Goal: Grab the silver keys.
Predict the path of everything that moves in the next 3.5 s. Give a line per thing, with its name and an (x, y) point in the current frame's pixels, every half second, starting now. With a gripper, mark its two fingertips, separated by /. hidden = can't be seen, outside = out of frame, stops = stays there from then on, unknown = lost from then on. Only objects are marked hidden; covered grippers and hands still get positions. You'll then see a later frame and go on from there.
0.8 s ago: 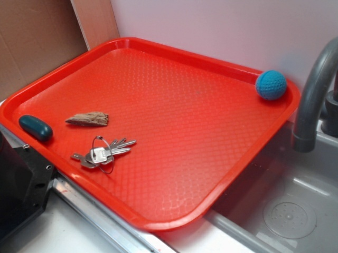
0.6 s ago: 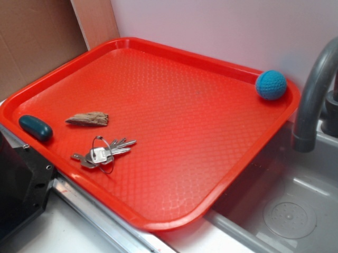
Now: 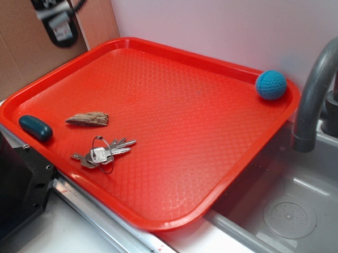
silver keys on a wire ring: (102, 153) (102, 153) (102, 153) (102, 153) (101, 155) (100, 155) (92, 132) (39, 36)
robot's right gripper: (65, 25)/(75, 41) (98, 76)/(84, 101) (101, 97)/(83, 130) (121, 129)/(100, 161) (124, 142)/(109, 164) (118, 148)/(112, 157) (95, 101)/(92, 109) outside

